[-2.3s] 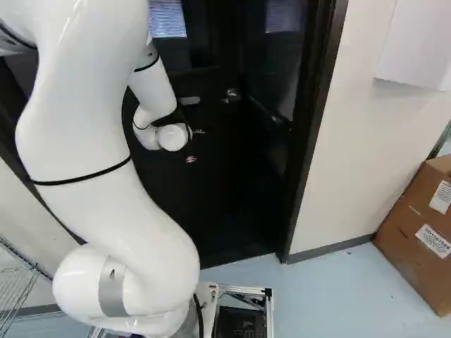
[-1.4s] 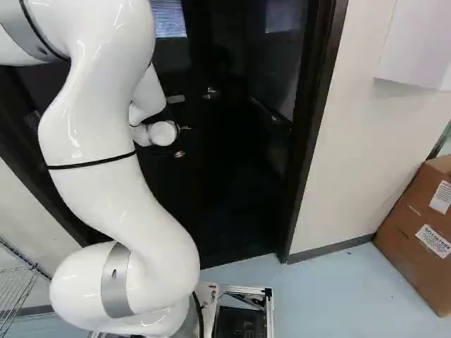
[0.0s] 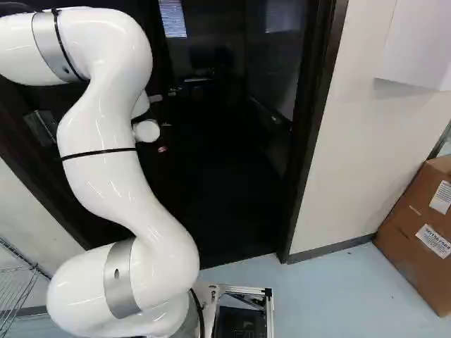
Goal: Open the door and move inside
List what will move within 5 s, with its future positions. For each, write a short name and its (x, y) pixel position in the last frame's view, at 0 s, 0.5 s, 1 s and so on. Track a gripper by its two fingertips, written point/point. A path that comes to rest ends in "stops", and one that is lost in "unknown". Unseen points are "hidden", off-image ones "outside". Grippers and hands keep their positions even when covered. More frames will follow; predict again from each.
dark door with metal handle: (114, 114) (108, 113) (102, 112) (97, 111) (90, 111) (84, 112) (79, 113) (75, 113) (72, 114) stops
robot gripper: (154, 118)/(161, 117) (149, 118)/(156, 118) (144, 119)/(151, 118) (140, 120)/(147, 119) (137, 121)/(144, 120) (137, 121)/(144, 120) (141, 120)/(148, 119) (144, 120)/(151, 119) (147, 120)/(154, 120) (151, 122)/(159, 122) (156, 126)/(164, 125)

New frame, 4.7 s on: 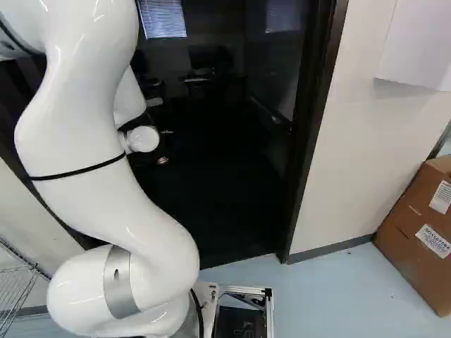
dark door with metal handle: (69, 115) (68, 115) (67, 116) (67, 116) (66, 117) (66, 117) (66, 117) (63, 119) (59, 124) (54, 130) (49, 140)
robot gripper: (153, 123)/(161, 123) (158, 127)/(167, 126) (163, 131)/(172, 130) (167, 134)/(176, 133) stops

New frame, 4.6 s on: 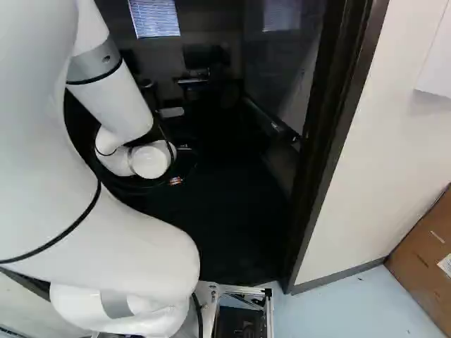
dark door with metal handle: (53, 132) (48, 142) (44, 153) (40, 165) hidden hidden hidden hidden hidden hidden hidden

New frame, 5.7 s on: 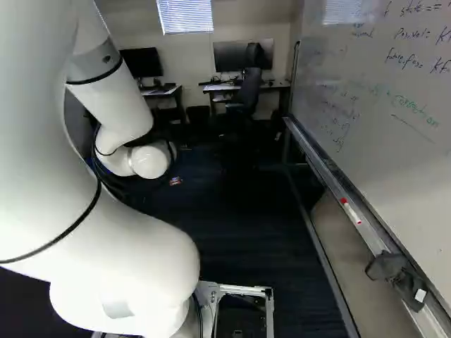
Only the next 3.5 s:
robot gripper: (169, 136)/(179, 135) (169, 136)/(179, 135) (169, 136)/(179, 135) (169, 136)/(179, 135) (170, 137)/(180, 136) (174, 141)/(184, 140) (180, 147)/(191, 147) (186, 154)/(197, 154)

